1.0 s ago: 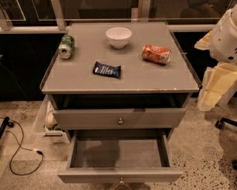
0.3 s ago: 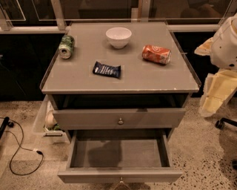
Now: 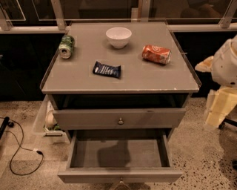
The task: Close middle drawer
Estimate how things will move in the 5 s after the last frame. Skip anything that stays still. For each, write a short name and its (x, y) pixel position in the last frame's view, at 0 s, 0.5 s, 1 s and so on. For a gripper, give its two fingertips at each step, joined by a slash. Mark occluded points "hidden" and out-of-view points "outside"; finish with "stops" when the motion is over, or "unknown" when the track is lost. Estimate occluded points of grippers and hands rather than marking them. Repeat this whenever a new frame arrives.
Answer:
robot gripper: (196, 69)/(209, 127) (195, 95)/(207, 142) (191, 129)/(197, 151) (193, 149)/(193, 153) (192, 148)/(193, 153) (185, 157)/(186, 161) (176, 165)/(177, 168) (170, 166)/(171, 169) (161, 173)/(161, 177) (153, 178)/(154, 181) (151, 178)/(151, 181)

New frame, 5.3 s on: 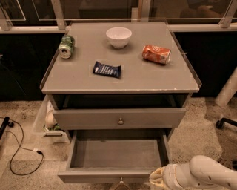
gray wooden drawer with metal knob: (120, 157) (120, 157) (120, 157) (120, 157) (120, 156) (120, 148) (120, 142) (120, 139) (120, 138) (120, 137) (120, 135)
robot gripper: (149, 179)/(150, 181) (148, 180)/(148, 183) (147, 180)/(147, 183) (147, 179)/(147, 185) (147, 176)/(149, 189) (147, 169)/(149, 187) (148, 163)/(150, 169) (148, 154)/(149, 157) (148, 150)/(149, 153) (149, 146)/(151, 162) (150, 141)/(153, 171)

